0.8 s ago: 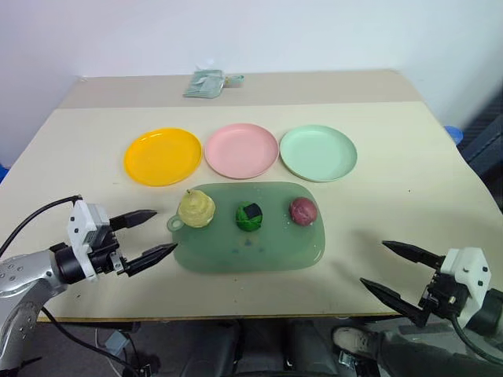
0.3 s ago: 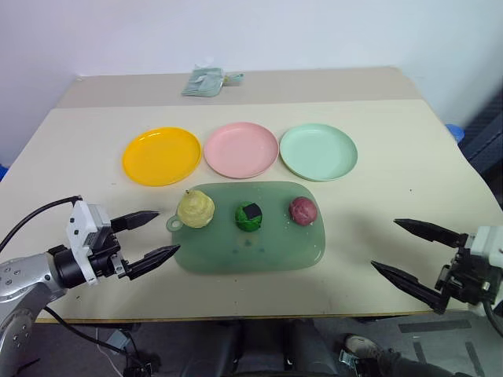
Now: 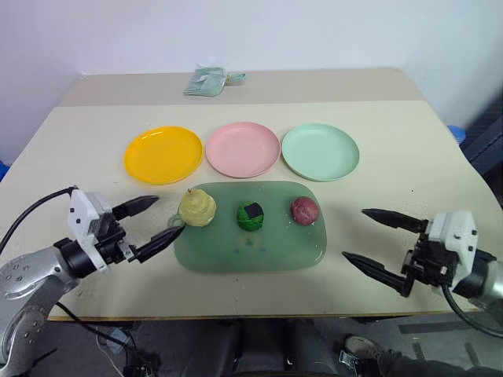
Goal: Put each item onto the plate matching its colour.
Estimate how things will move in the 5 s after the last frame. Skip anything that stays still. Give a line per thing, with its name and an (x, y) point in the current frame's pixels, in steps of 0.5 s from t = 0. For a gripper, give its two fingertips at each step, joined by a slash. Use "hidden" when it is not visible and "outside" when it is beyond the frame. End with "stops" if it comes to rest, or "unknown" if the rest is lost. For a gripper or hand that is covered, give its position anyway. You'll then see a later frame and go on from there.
yellow pear: (196, 209) (196, 209) (196, 207) (184, 174) (171, 149) (170, 152) (173, 154) (173, 154) (170, 154) (165, 155) (165, 156)
green round vegetable with black patch: (249, 217) (249, 217) (249, 217) (251, 216) (253, 214) (250, 214) (249, 214) (249, 214) (264, 192) (289, 155) (306, 137)
left gripper: (160, 197)/(186, 225) (172, 188)/(201, 205) (187, 188)/(216, 201) (173, 162)/(200, 166) (157, 142)/(189, 141) (166, 174)/(191, 190) (170, 214)/(185, 247) (164, 228)/(175, 269) (177, 215)/(191, 253) (202, 183)/(226, 211) (211, 177)/(239, 202)
right gripper: (362, 210)/(342, 252) (329, 188)/(317, 230) (313, 179)/(303, 221) (316, 174)/(304, 215) (305, 155)/(289, 192) (289, 164)/(275, 202) (268, 170)/(251, 207) (256, 188)/(244, 221) (267, 176)/(255, 202) (292, 143)/(279, 161) (312, 123)/(294, 139)

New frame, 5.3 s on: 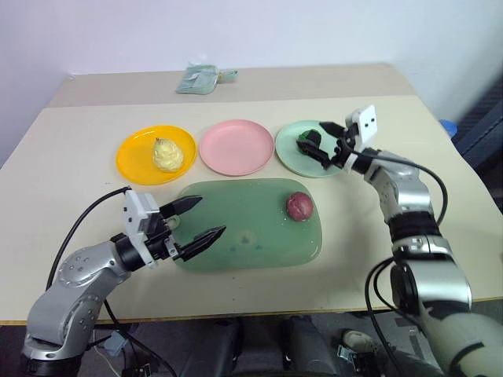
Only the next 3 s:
dark red round fruit: (299, 207) (299, 206) (299, 205) (291, 192) (254, 143) (239, 156) (233, 163)
left gripper: (203, 197)/(226, 226) (203, 199)/(223, 233) (203, 198)/(222, 234) (198, 193)/(218, 226) (170, 175)/(205, 187) (161, 179)/(196, 190) (168, 192)/(201, 207)
right gripper: (319, 123)/(296, 141) (313, 149)/(292, 167) (307, 173)/(288, 188) (295, 180)/(276, 193) (261, 129)/(239, 141) (259, 129)/(234, 145) (273, 130)/(248, 148)

